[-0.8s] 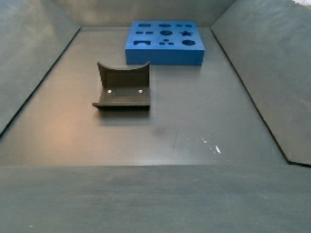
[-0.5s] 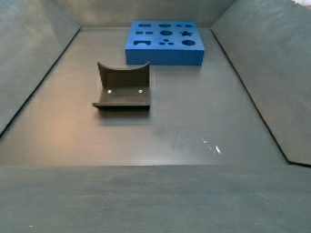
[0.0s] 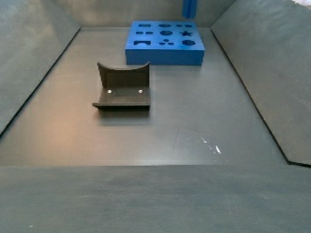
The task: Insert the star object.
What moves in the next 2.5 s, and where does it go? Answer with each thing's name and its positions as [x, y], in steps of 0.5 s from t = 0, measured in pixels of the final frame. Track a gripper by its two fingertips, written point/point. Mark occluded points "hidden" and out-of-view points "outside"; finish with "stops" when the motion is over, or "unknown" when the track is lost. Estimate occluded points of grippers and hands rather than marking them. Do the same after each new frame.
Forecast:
blue star-shaped peg: [190, 2] [191, 15] [188, 16] [186, 18] [187, 23] [188, 26]
robot gripper: outside [183, 7]/[199, 9] [180, 10]/[196, 12] [178, 15]/[193, 17] [179, 19]/[194, 21] [179, 23]/[195, 25]

